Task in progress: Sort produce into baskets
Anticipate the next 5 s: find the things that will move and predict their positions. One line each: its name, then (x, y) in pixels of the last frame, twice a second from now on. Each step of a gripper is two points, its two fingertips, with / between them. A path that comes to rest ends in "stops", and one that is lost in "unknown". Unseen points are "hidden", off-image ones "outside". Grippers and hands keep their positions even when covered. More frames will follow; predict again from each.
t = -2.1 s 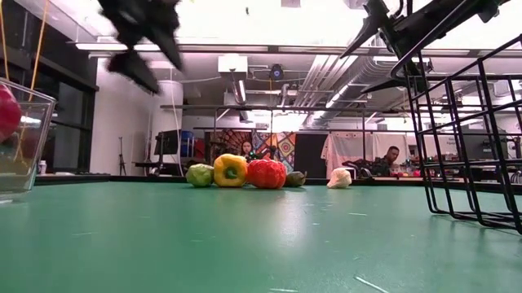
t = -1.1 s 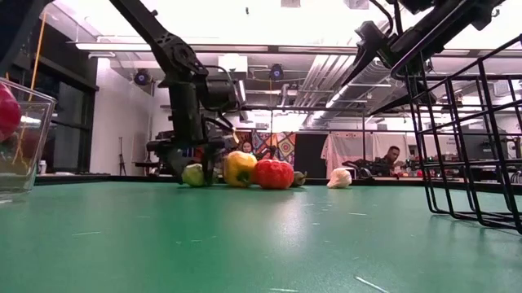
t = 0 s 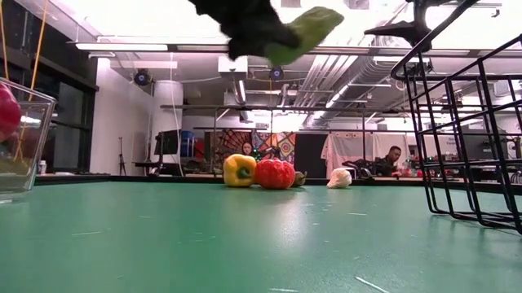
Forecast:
light green gourd: (303, 36) (412, 27) (494, 98) (504, 179) stops
white garlic bulb: (340, 178) (340, 178) (340, 178) (340, 178) (340, 178) (340, 178) (340, 178) (339, 155) (336, 115) (333, 75) hidden
robot's left gripper: (295, 56)/(300, 46) (424, 6)/outside outside (300, 36)/(306, 14) (214, 32)/(223, 7) (210, 23)/(217, 1) (212, 22)/outside (212, 25)/(215, 3) (213, 20)/outside (212, 22)/outside (214, 15)/outside
robot's right gripper: outside/(363, 33) outside/(363, 37) outside/(363, 36) (342, 12)/(355, 52) (322, 133)/(349, 155) (327, 161)/(356, 174) (326, 173)/(356, 181) (335, 177)/(353, 181) (333, 163)/(342, 165) (329, 85)/(337, 90) outside

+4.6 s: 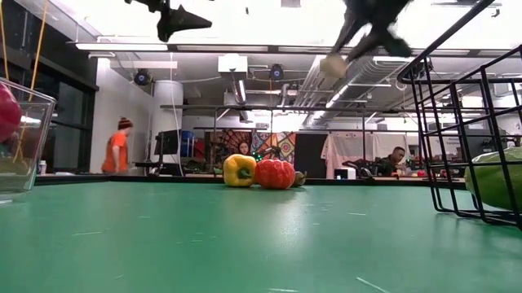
yellow bell pepper: (240, 171) (240, 171) (240, 171) (240, 171) (240, 171) (240, 171) (242, 170) (268, 170) (275, 170) (267, 169) (257, 167)
robot's left gripper: (212, 23)/outside (215, 8)/outside (233, 10)/outside (224, 98)/(237, 88) (243, 138)/(251, 138) (243, 149)/(243, 149) (235, 164)/(235, 164) (229, 184)/(229, 184) (228, 127)/(228, 127) (199, 28)/(199, 28) (187, 14)/(187, 14)
robot's right gripper: (333, 62)/(340, 68) outside outside outside/(481, 16) outside/(429, 38) outside/(430, 51) (399, 6)/(429, 58) (399, 7)/(430, 58) (375, 21)/(401, 65) (289, 113)/(290, 122) (280, 164)/(273, 159)

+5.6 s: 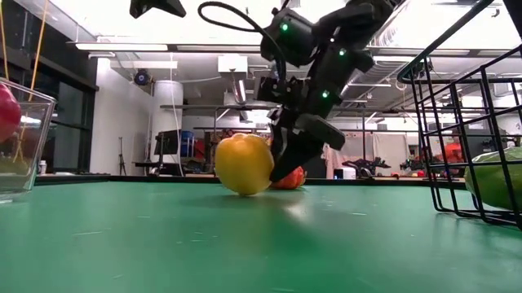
yellow bell pepper: (244, 164) (180, 163) (143, 163) (160, 165) (177, 166) (231, 167) (276, 168) (298, 168) stops
robot's left gripper: (185, 16)/(185, 16) (189, 46)/(189, 46) (173, 83)/(173, 82) (144, 108)/(134, 101) (133, 162)/(132, 162) (210, 150)/(210, 150) (253, 171)/(253, 171) (249, 135)/(249, 135) (225, 98)/(225, 98) (223, 80)/(223, 80) (224, 79)/(224, 79)
robot's right gripper: (271, 184)/(265, 177) (292, 149)/(292, 149) (318, 118)/(321, 124) (325, 119)/(337, 137) (334, 124)/(346, 140) (337, 98)/(346, 119) (329, 92)/(343, 115) (310, 76)/(323, 106) (305, 100)/(310, 129) (296, 119)/(300, 138) (295, 167)/(297, 174)

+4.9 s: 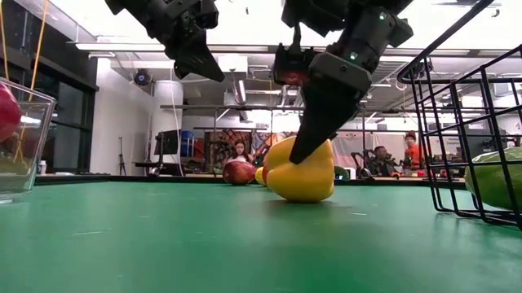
robot's left gripper: (224, 79)/(224, 79) (236, 44)/(236, 44) (239, 37)/(239, 37) (240, 36)/(240, 36) (240, 36)/(240, 36) (239, 39)/(239, 39) (256, 63)/(259, 59) (262, 148)/(273, 143) (272, 155)/(267, 159) (269, 178)/(261, 183) (262, 172)/(259, 175)
robot's right gripper: (292, 165)/(294, 172) (306, 119)/(306, 127) outside/(491, 6) outside outside outside outside/(476, 28) (364, 15)/(401, 55) (363, 16)/(398, 55) (357, 18)/(392, 56) (357, 17)/(390, 55)

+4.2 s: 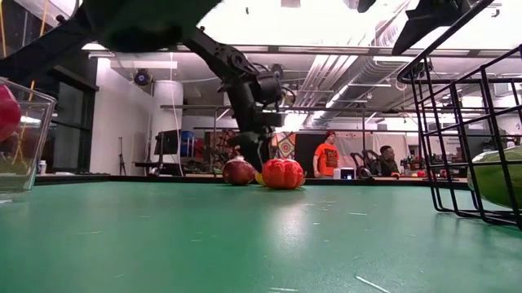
robot's left gripper: (269, 165)/(262, 171) (270, 177)/(263, 182) (248, 154)/(247, 155) (207, 77)/(207, 71) outside outside outside (131, 38)/(144, 21) (163, 44)/(170, 32) (163, 48)/(170, 38) (167, 46)/(173, 36)
robot's right gripper: (362, 16)/(396, 56) (357, 17)/(391, 56) (360, 17)/(385, 55) (364, 31)/(384, 58) (373, 27)/(385, 58) (354, 19)/(369, 67) outside/(312, 19) (282, 72)/(308, 93) (274, 143)/(302, 150) (275, 169)/(301, 168) (267, 152)/(288, 152)

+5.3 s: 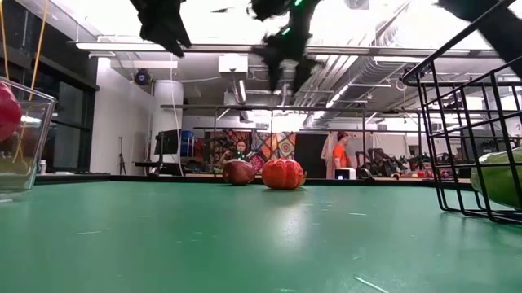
red bell pepper: (282, 174) (282, 174) (282, 174) (282, 174) (282, 174) (284, 174) (291, 174) (296, 174) stops
dark green zucchini: (292, 179) (292, 179) (292, 179) (292, 179) (293, 179) (294, 179) hidden (272, 179) stops
robot's left gripper: (183, 56)/(190, 48) (256, 97)/(264, 93) (307, 142)/(307, 141) (306, 162)/(306, 162) (296, 167)/(296, 167) (304, 172)/(304, 172) (343, 174)/(343, 174) (297, 117)/(297, 117) (269, 133)/(273, 129) (272, 158)/(279, 155) (270, 177)/(280, 180)
robot's right gripper: (268, 101)/(287, 102) (356, 63)/(368, 66) (387, 58)/(388, 59) (386, 57)/(386, 57) (386, 57)/(386, 57) (386, 57)/(386, 57) (385, 55)/(385, 55) (384, 51)/(384, 51) (376, 52)/(376, 52) (371, 57)/(371, 57) (367, 61)/(367, 61)

